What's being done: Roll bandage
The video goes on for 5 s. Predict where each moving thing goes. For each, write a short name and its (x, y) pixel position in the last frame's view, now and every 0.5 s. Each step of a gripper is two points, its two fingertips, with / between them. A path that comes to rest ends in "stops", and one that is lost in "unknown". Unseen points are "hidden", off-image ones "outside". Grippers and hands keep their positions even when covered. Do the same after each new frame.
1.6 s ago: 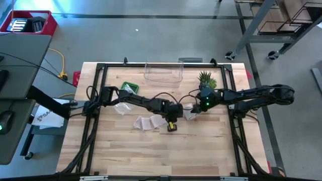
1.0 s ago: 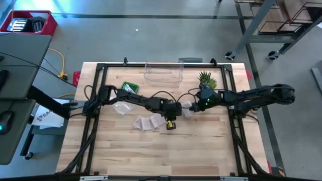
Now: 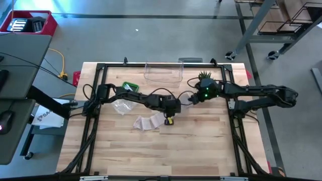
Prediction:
white bandage strip: (164, 115) (164, 117) (165, 119) (165, 120) (165, 121) (165, 121) (163, 121) (161, 122) (158, 122) (159, 121) (161, 120)
robot's left gripper: (175, 112)/(175, 112) (180, 110)/(180, 110) (181, 122)/(181, 122) (181, 123)/(181, 123) (179, 120)/(179, 120) (176, 117)/(176, 117) (175, 118)/(175, 118) (166, 113)/(166, 113) (157, 107)/(157, 107) (158, 107)/(158, 107) (165, 112)/(165, 112)
robot's right gripper: (188, 100)/(188, 100) (189, 102)/(189, 102) (194, 109)/(194, 109) (196, 116)/(196, 116) (196, 116)/(196, 116) (191, 116)/(191, 116) (189, 113)/(189, 113) (184, 115)/(184, 115) (178, 115)/(178, 115) (178, 115)/(181, 111) (190, 111)/(193, 106)

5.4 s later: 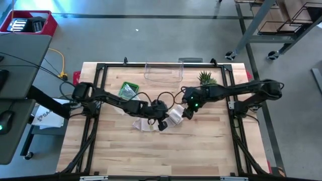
robot's left gripper: (169, 116)/(169, 116) (169, 120)/(169, 120) (170, 120)/(170, 120) (166, 122)/(166, 122) (157, 122)/(157, 122) (158, 116)/(158, 116) (140, 117)/(140, 117) (131, 120)/(131, 120) (125, 121)/(125, 121) (118, 121)/(118, 121) (122, 120)/(122, 120)
robot's right gripper: (182, 117)/(184, 113) (178, 118)/(181, 115) (177, 117)/(179, 116) (185, 110)/(186, 110) (200, 112)/(200, 112) (199, 117)/(199, 117) (199, 117)/(199, 117) (199, 117)/(199, 117) (206, 119)/(206, 119) (204, 121)/(204, 121) (204, 122)/(204, 122)

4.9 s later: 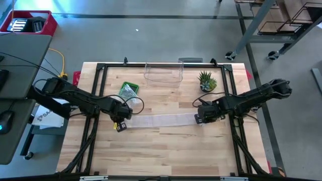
robot's left gripper: (121, 121)/(121, 121) (138, 121)/(138, 121) (136, 127)/(136, 127) (135, 126)/(135, 126) (135, 123)/(135, 123) (138, 122)/(138, 122) (144, 122)/(144, 122) (146, 122)/(146, 122) (164, 117)/(164, 117) (175, 117)/(175, 117) (177, 112)/(177, 112)
robot's right gripper: (204, 122)/(204, 122) (200, 119)/(200, 119) (202, 116)/(202, 116) (203, 118)/(203, 118) (202, 117)/(202, 117) (199, 114)/(199, 114) (196, 113)/(196, 113) (201, 112)/(201, 112) stops

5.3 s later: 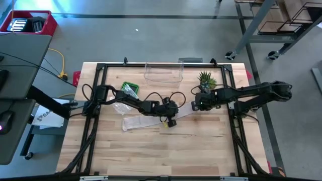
white bandage strip: (162, 116) (162, 116) (161, 120) (161, 123) (161, 123) (161, 123) (162, 123) (162, 123) (162, 123) (161, 123) (159, 123)
robot's left gripper: (178, 112)/(178, 112) (176, 114)/(176, 114) (174, 124)/(174, 124) (174, 125)/(174, 125) (175, 128)/(175, 128) (175, 130)/(175, 130) (176, 130)/(176, 130) (176, 130)/(176, 130) (175, 130)/(175, 130) (172, 129)/(172, 129) (169, 126)/(169, 126)
robot's right gripper: (200, 108)/(200, 108) (199, 109)/(199, 109) (200, 114)/(200, 114) (201, 127)/(201, 127) (200, 126)/(200, 126) (200, 124)/(200, 124) (197, 120)/(200, 120) (192, 119)/(197, 118) (208, 113)/(211, 113) (202, 118)/(203, 118) (200, 119)/(200, 119)

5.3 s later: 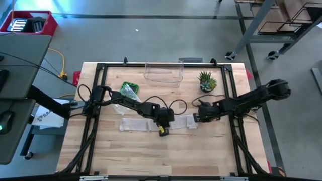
white bandage strip: (158, 124) (156, 124) (155, 124) (154, 124) (153, 124) (153, 124) (153, 124) stops
robot's left gripper: (168, 126)/(168, 126) (168, 126)/(168, 126) (168, 126)/(168, 126) (164, 126)/(164, 126) (162, 125)/(162, 125) stops
robot's right gripper: (200, 121)/(200, 121) (192, 122)/(192, 122) (188, 121)/(188, 121) (189, 120)/(189, 120) (191, 122)/(191, 122) (188, 125)/(188, 125) (188, 125)/(188, 125) (187, 125)/(187, 125) (183, 124)/(183, 124) (176, 122)/(176, 122) (178, 121)/(178, 121)

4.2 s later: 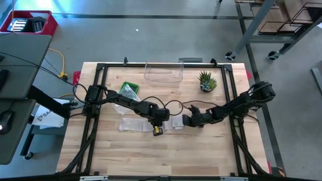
white bandage strip: (152, 124) (151, 124) (151, 124) (150, 124) (151, 124) (151, 124) (152, 124) (153, 124) (154, 125) (158, 124) (159, 124)
robot's left gripper: (159, 126)/(159, 126) (159, 126)/(159, 126) (158, 126)/(158, 126) (156, 125)/(156, 125) (156, 125)/(156, 125) (156, 123)/(156, 123) (144, 120)/(144, 120) (136, 127)/(136, 127) (130, 125)/(130, 125) (134, 125)/(134, 125) (142, 127)/(142, 127)
robot's right gripper: (182, 123)/(182, 123) (173, 124)/(173, 124) (184, 119)/(184, 119) (180, 121)/(180, 121) (172, 121)/(172, 121) (174, 124)/(174, 124) (174, 124)/(174, 124) (174, 124)/(174, 124) (180, 124)/(180, 124) (189, 122)/(189, 122) (189, 122)/(189, 122)

